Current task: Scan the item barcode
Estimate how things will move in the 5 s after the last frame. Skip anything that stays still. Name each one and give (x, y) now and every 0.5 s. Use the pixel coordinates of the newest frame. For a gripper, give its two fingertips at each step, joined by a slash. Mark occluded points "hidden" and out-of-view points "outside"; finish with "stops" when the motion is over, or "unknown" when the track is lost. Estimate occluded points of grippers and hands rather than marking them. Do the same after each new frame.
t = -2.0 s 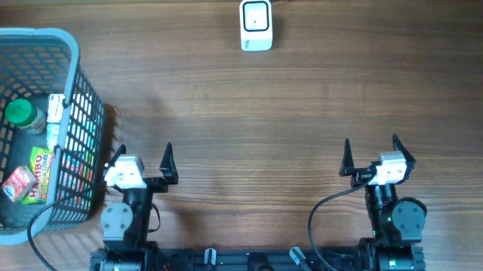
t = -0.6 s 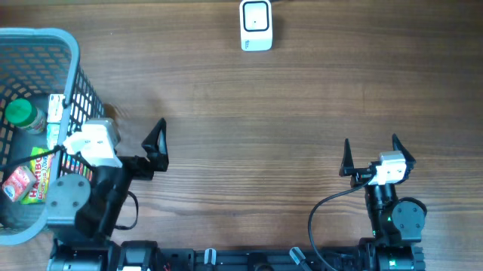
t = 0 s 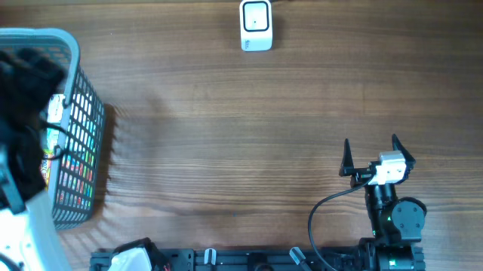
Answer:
green Haribo candy bag: (48, 175) (48, 175) (48, 175) (57, 151) (124, 66) (258, 126) (260, 132) stops
left gripper: (4, 53)/(47, 59) outside (33, 167)/(54, 171) (46, 144)/(62, 146) (118, 67)/(139, 66) (227, 101)/(244, 112) (102, 29)/(138, 44) (14, 89)/(42, 89) (29, 111)/(53, 111) (40, 128)/(61, 127) (41, 123)/(59, 121)

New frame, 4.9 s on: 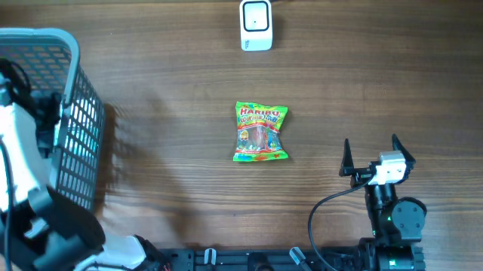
teal wrapped packet: (55, 129) (55, 129) (36, 77) (178, 117) (221, 135) stops
small pink tissue pack: hidden hidden (22, 181) (22, 181) (22, 181) (22, 181) hidden hidden hidden hidden (171, 95)
left gripper: (39, 120)/(59, 117) (47, 132)/(57, 133) (20, 77)/(37, 81) (170, 113)/(184, 121) (179, 56)/(210, 76) (3, 99)/(20, 99) (16, 145)/(44, 147) (16, 166)/(44, 171) (13, 174)/(36, 181) (10, 135)/(34, 143) (135, 92)/(148, 114)

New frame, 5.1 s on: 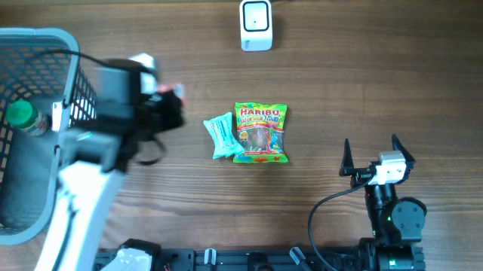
small pink tissue pack: (171, 95) hidden (198, 145) stops
jar with green lid: (26, 117) (26, 117) hidden (29, 117) (29, 117) (29, 117) hidden hidden hidden (305, 130) (305, 130)
left gripper: (166, 84)/(177, 110) (144, 119)/(163, 132) (24, 76)/(57, 78) (9, 89)/(48, 86) (11, 110)/(46, 106) (11, 110)/(41, 107) (26, 100)/(56, 99) (175, 112)/(201, 122) (291, 120)/(329, 143) (21, 27)/(66, 40) (34, 108)/(54, 88)

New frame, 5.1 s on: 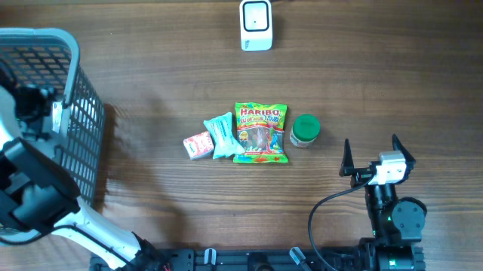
white and blue pouch: (66, 114) (66, 114) (66, 114) (66, 116) (65, 119) (60, 146) (58, 161) (58, 161) (58, 161) hidden hidden
grey plastic basket: (39, 134) (39, 134) (39, 134) (40, 132) (41, 126) (41, 124) stops
left gripper: (36, 119)/(53, 95) (46, 125)/(58, 104) (44, 124)/(54, 101) (48, 119)/(59, 96) (52, 118)/(64, 102) (45, 143)/(58, 124) (41, 149)/(55, 112) (45, 150)/(59, 116) (48, 161)/(61, 139) (51, 163)/(63, 151) (28, 132)/(39, 124)

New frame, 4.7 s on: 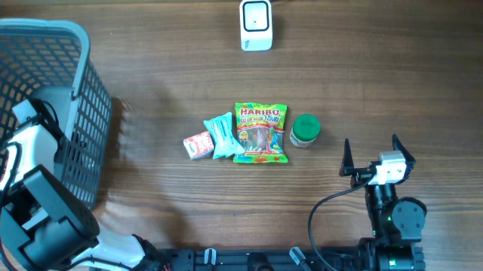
white and blue pouch: hidden hidden (75, 65) (138, 107) (167, 127) stops
left gripper: (53, 163)/(63, 152) (6, 105)/(18, 99) (74, 66)/(88, 68) (139, 102)/(157, 105) (169, 96)/(193, 103) (169, 54)/(202, 66) outside outside outside outside outside
right gripper: (347, 139)/(395, 134) (347, 139)/(395, 134) (347, 139)/(395, 134) (347, 139)/(395, 134) (347, 139)/(395, 134) (347, 139)/(395, 134) (344, 136)/(383, 139) (337, 131)/(361, 147) (322, 112)/(343, 129) (298, 115)/(339, 132) (289, 122)/(328, 131)

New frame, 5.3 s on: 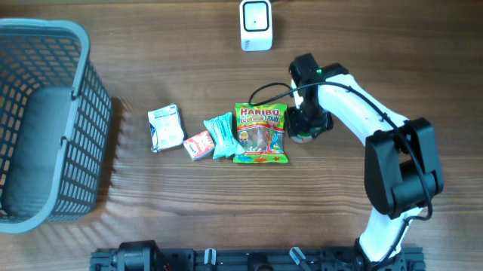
jar with green lid: (303, 127) (305, 118) (306, 120) (306, 120) (306, 120) (302, 121) (292, 124) (289, 128) hidden hidden (312, 20)
left gripper: outside outside (41, 211)/(99, 206) (90, 167)/(140, 152) (98, 170)/(145, 154) stops
right gripper: (290, 128)/(318, 129) (288, 103)/(326, 110) (294, 87)/(343, 102) (299, 93)/(336, 125) (295, 101)/(325, 128) (290, 110)/(315, 128) (281, 113)/(307, 130) (273, 98)/(298, 113) (267, 9)/(272, 32) (262, 9)/(267, 33) (303, 11)/(309, 33)

